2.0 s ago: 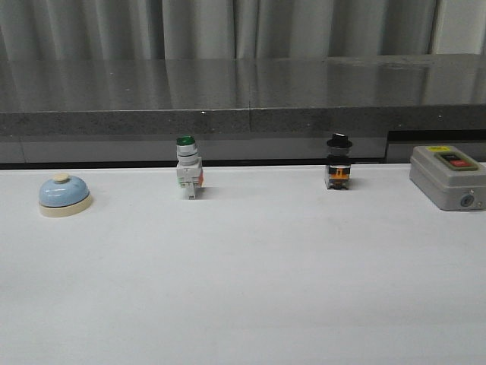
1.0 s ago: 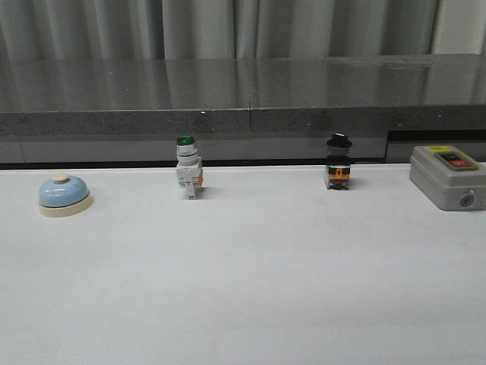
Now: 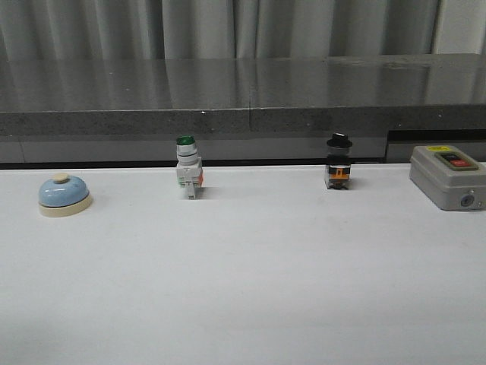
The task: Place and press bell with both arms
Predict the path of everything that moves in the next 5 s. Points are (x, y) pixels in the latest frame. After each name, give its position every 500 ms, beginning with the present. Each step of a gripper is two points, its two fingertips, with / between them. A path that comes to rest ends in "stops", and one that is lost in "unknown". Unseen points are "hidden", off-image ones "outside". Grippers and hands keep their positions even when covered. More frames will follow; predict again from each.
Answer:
blue bell with cream base: (65, 196) (65, 196) (65, 196) (65, 196) (64, 196) (63, 196) (59, 181) (94, 128) (228, 150) (258, 208) (259, 227)
robot's left gripper: outside outside outside/(45, 90) (28, 129)/(81, 127) (30, 181)/(81, 180) (34, 207)/(84, 206) (42, 205)/(76, 204) (77, 114)/(113, 116) (217, 155)/(252, 164) (245, 216)/(281, 227) (243, 237)/(281, 250)

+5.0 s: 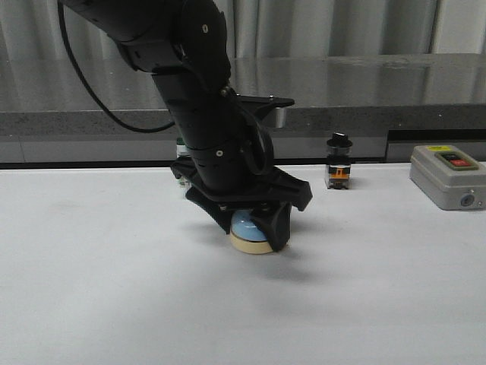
blue bell with cream base: (259, 227) (268, 232) (273, 234) stops
robot's left gripper: (243, 237)/(281, 250) (240, 238)/(295, 256) (244, 170)/(302, 180) (152, 34)/(210, 26) outside outside stops

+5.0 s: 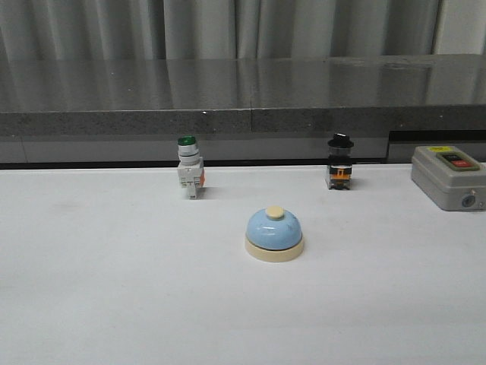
robot's right gripper: outside outside outside outside outside outside outside (361, 140)/(361, 140) (303, 159)/(303, 159) (300, 183)/(300, 183) (312, 113)/(312, 113)

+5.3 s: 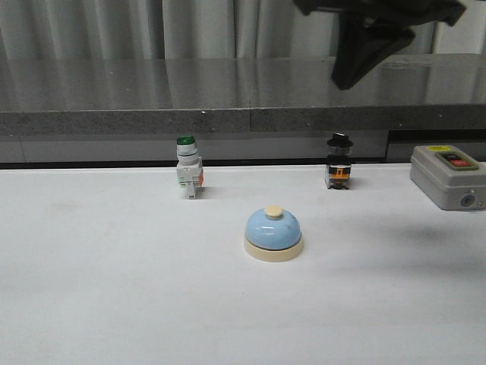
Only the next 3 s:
robot's right gripper: (385, 51)/(385, 51) outside stops

